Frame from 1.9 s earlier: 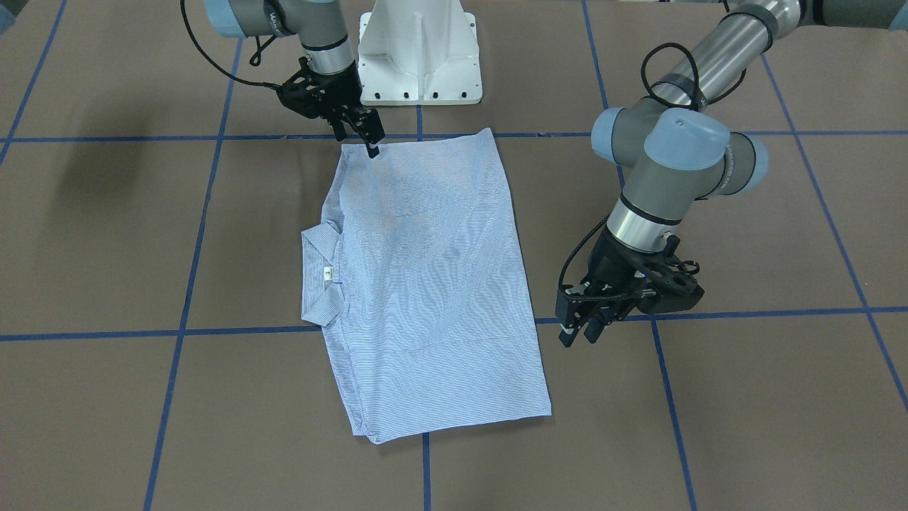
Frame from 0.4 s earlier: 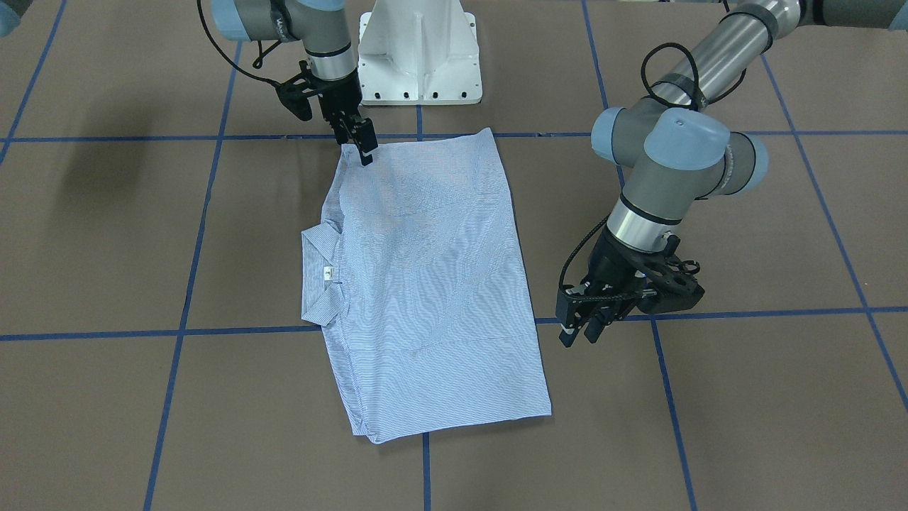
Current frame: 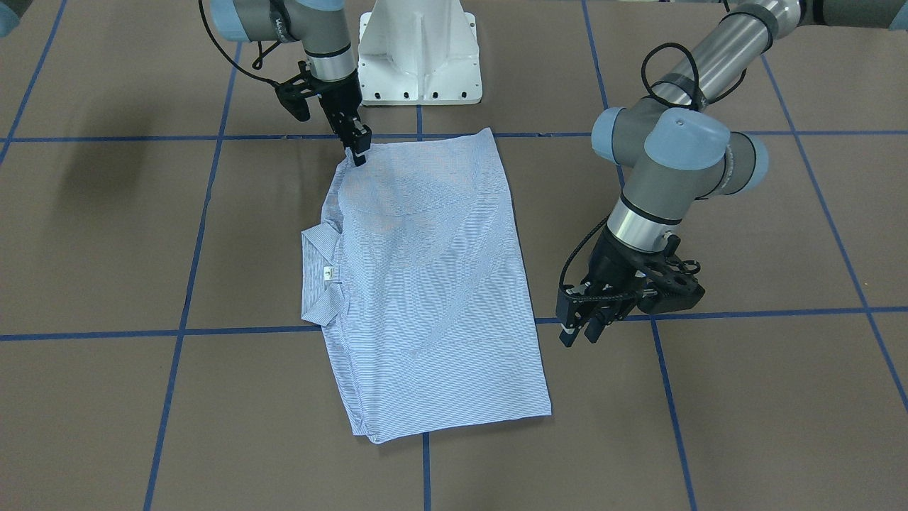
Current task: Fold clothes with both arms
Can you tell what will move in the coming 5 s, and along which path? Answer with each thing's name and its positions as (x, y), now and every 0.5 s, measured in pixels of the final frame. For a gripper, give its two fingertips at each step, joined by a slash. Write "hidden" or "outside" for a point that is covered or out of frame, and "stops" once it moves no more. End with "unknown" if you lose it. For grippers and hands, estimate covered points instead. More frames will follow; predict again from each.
light blue striped shirt: (428, 287) (428, 285) (426, 279) (424, 275) (424, 275) (424, 275) (422, 266) (417, 250) (413, 233) (411, 243) (409, 268)
robot's left gripper: (588, 341)/(565, 345) (578, 329)/(555, 333) (530, 222)/(512, 225) (503, 155)/(488, 158) (498, 138)/(483, 141) (499, 131)/(485, 136) (494, 129)/(485, 132) (486, 123)/(486, 123) (481, 74)/(481, 74) (495, 94)/(495, 94) (508, 168)/(508, 168)
robot's right gripper: (362, 166)/(353, 158) (362, 158)/(361, 157) (363, 142)/(362, 141) (365, 139)/(364, 139) (366, 139)/(365, 138) (364, 139)/(364, 139) (363, 140)/(362, 139) (362, 138)/(361, 138) (348, 100)/(348, 99) (333, 116)/(333, 115) (332, 196)/(331, 195)

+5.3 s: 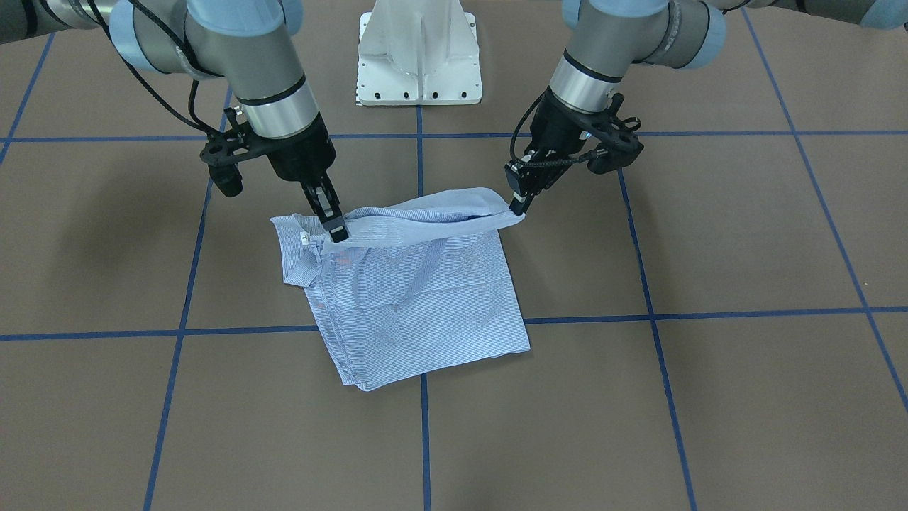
light blue striped shirt: (409, 284) (412, 286) (415, 292) (417, 297) stops
robot's left gripper: (516, 214)/(516, 214) (523, 276)/(523, 277) (565, 353)/(551, 359) (602, 370)/(578, 379) (684, 357)/(654, 356) (846, 328)/(812, 318) outside outside outside outside outside
robot's right gripper: (342, 240)/(342, 239) (363, 301)/(361, 299) (363, 386)/(343, 355) (326, 413)/(295, 369) (193, 400)/(151, 369) (46, 324)/outside outside outside outside outside outside

